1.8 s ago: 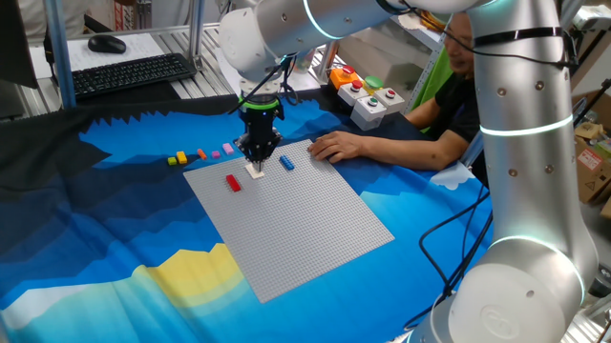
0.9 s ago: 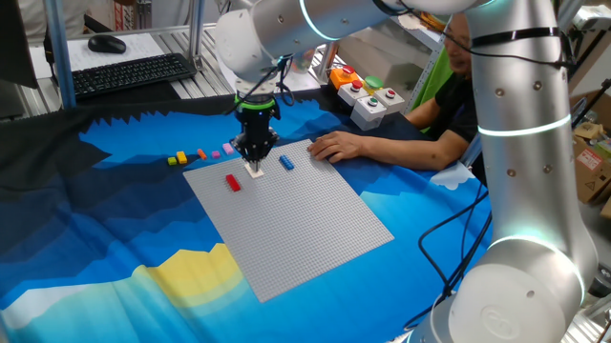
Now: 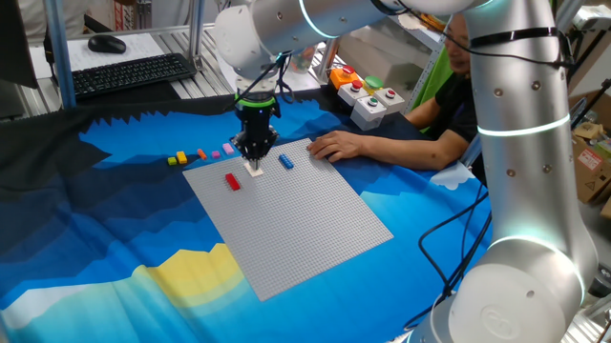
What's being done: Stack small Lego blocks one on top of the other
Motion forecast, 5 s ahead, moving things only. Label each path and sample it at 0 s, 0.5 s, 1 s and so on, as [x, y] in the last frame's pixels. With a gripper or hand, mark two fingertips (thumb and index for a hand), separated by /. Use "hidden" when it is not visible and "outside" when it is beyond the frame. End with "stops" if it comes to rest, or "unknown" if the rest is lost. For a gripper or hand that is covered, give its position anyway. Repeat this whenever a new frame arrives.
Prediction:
gripper: [254, 170]/[254, 170] [255, 167]/[255, 167] [255, 168]/[255, 168] [257, 167]/[257, 167] [255, 173]/[255, 173] [256, 166]/[256, 166] [257, 152]/[257, 152] [248, 146]/[256, 144] [249, 147]/[262, 144] [252, 143]/[265, 140] [254, 143]/[267, 140]

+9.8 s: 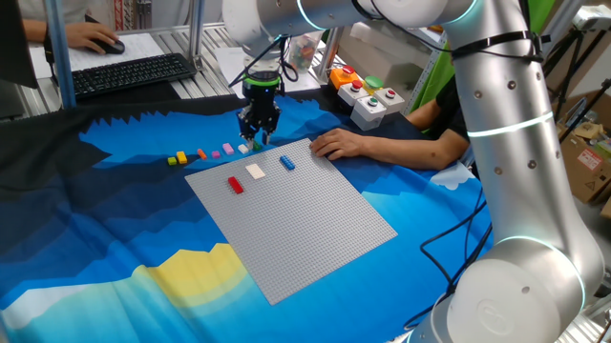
dark green Lego brick: [256, 146] [256, 146] [259, 144] [264, 154] [267, 164] stops
hand on the right: [317, 140]/[309, 148] [317, 140]/[309, 148] [317, 140]/[309, 148] [316, 140]/[309, 147] [317, 142]/[309, 150] [318, 148]/[310, 161] [319, 152]/[311, 170] stops
gripper: [251, 149]/[263, 145] [255, 148]/[260, 147] [259, 144]/[263, 143] [263, 159]/[267, 157] [265, 166]/[269, 165] [268, 169]/[272, 168] [267, 169]/[271, 167] [266, 169]/[270, 168] stops

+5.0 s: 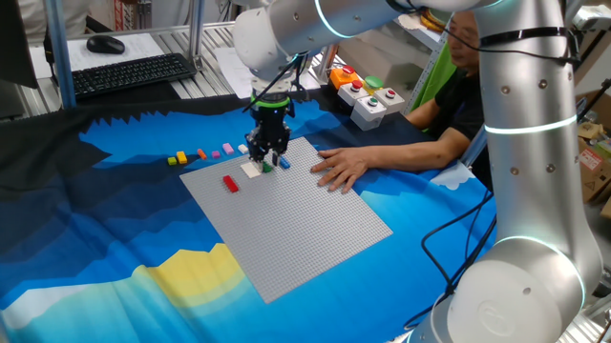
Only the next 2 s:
gripper: [261, 171]/[273, 167] [264, 168]/[274, 165] [267, 168]/[267, 168] [266, 166]/[266, 166] [275, 157]/[275, 157]

